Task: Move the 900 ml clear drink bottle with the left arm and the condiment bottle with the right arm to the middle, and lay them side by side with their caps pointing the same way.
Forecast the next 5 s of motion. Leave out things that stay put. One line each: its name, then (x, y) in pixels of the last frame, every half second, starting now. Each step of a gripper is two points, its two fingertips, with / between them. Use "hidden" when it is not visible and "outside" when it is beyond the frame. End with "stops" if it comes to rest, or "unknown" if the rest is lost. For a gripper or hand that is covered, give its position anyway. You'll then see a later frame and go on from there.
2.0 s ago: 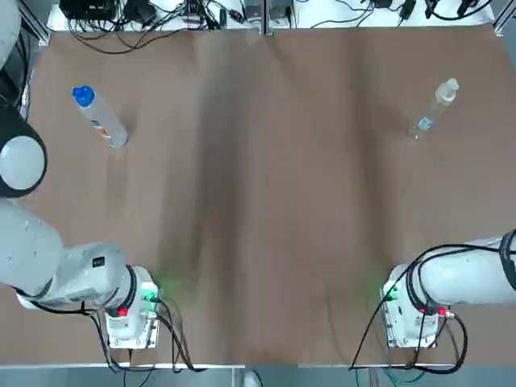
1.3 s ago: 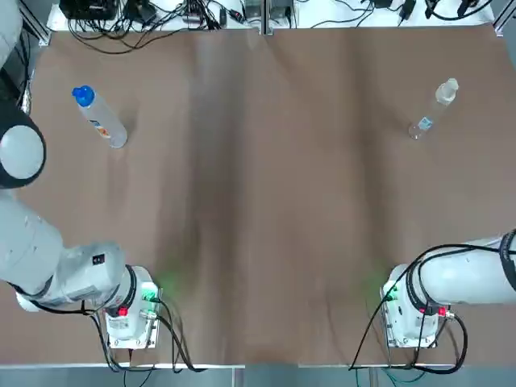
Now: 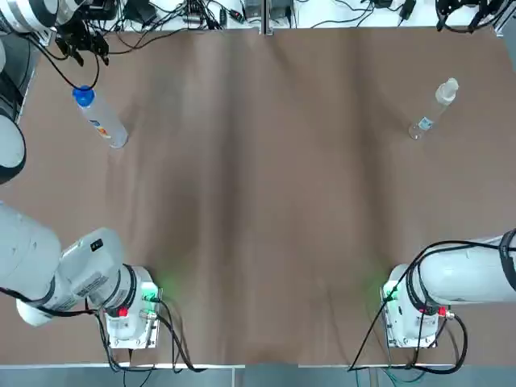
clear drink bottle with blue cap: (101, 118) (101, 118) (101, 118) (101, 118) (101, 118) (101, 118) (102, 113) (105, 101) (142, 85) (182, 84) (208, 86)
clear condiment bottle with white cap: (433, 110) (433, 110) (433, 110) (433, 110) (433, 110) (433, 110) (433, 110) (433, 110) (424, 107) (407, 98) (375, 86)
left gripper: (82, 65)/(107, 65) (81, 70)/(106, 69) (75, 80)/(100, 77) (75, 88)/(99, 86) (73, 93)/(98, 90) (73, 96)/(98, 93) (75, 92)/(98, 89) (78, 79)/(101, 77) (116, 64)/(137, 54) (157, 68)/(177, 52) (185, 72)/(200, 54)
right gripper: (439, 30)/(470, 31) (435, 52)/(464, 54) (450, 77)/(476, 76) (450, 83)/(474, 82) (445, 88)/(466, 88) (445, 91)/(462, 90) (445, 91)/(460, 90) (444, 91)/(458, 90) (433, 86)/(447, 86) (413, 73)/(427, 75) (381, 60)/(392, 65)

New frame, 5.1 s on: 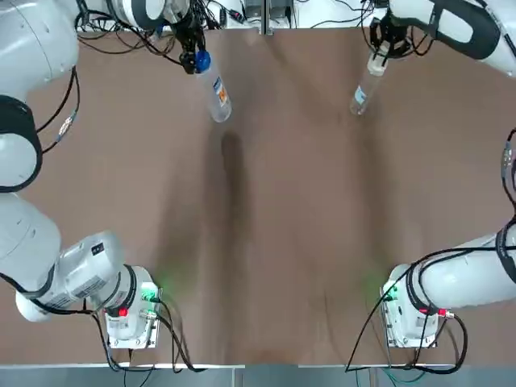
clear drink bottle with blue cap: (213, 87) (217, 96) (221, 103) stops
clear condiment bottle with white cap: (368, 84) (337, 81) (303, 92) (286, 103) (280, 111) stops
left gripper: (190, 73)/(204, 55) (202, 81)/(211, 63) (209, 90)/(216, 71) (208, 85)/(214, 64) (202, 78)/(212, 54) (195, 73)/(213, 52) (191, 67)/(216, 55) (192, 60)/(217, 53) (194, 59)/(218, 63) (200, 67)/(223, 76) (205, 75)/(225, 84)
right gripper: (373, 58)/(385, 63) (339, 53)/(349, 61) (302, 64)/(310, 73) (284, 75)/(291, 87) (278, 83)/(283, 97) (279, 84)/(284, 98) (279, 84)/(284, 99) (279, 83)/(286, 101) (277, 78)/(289, 98) (268, 72)/(290, 86) (265, 80)/(290, 85)

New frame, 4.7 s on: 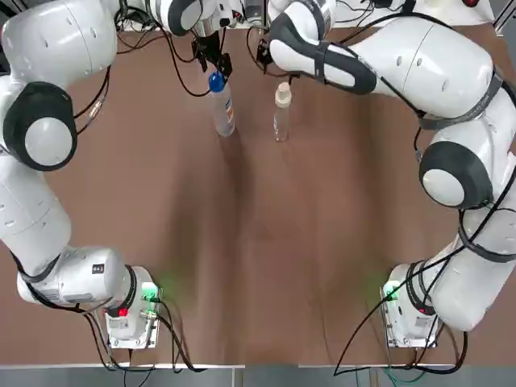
clear drink bottle with blue cap: (222, 103) (222, 103) (222, 103) (220, 97) (218, 89) (217, 88) (218, 90) (219, 92) stops
left gripper: (204, 72)/(226, 81) (206, 77)/(224, 85) (207, 81)/(223, 89) (205, 76)/(223, 81) (203, 69)/(222, 69) (201, 69)/(223, 64) (206, 74)/(221, 63) (210, 79)/(219, 62) (211, 80)/(220, 63) (207, 77)/(218, 56) (194, 61)/(209, 39)
right gripper: (264, 73)/(289, 84) (265, 84)/(290, 86) (267, 95)/(291, 87) (273, 97)/(291, 87) (280, 98)/(289, 86) (288, 98)/(281, 83) (287, 100)/(281, 84) (287, 102)/(282, 85) (285, 101)/(282, 85) (284, 99)/(283, 84) (280, 93)/(286, 79)

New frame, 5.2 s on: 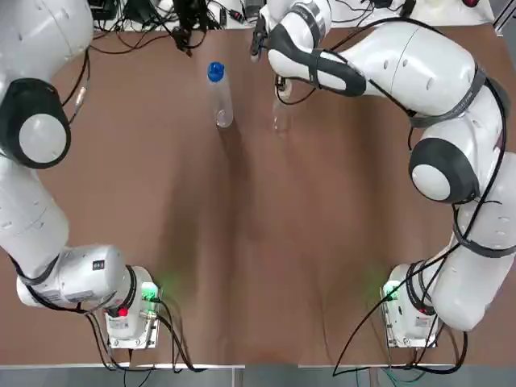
right gripper: (279, 90)/(287, 77) (278, 87)/(287, 75) (277, 84)/(287, 72) (275, 84)/(286, 73) (273, 85)/(284, 74) (272, 85)/(283, 75) (270, 86)/(285, 74) (272, 76)/(293, 61) (279, 61)/(303, 44) outside outside

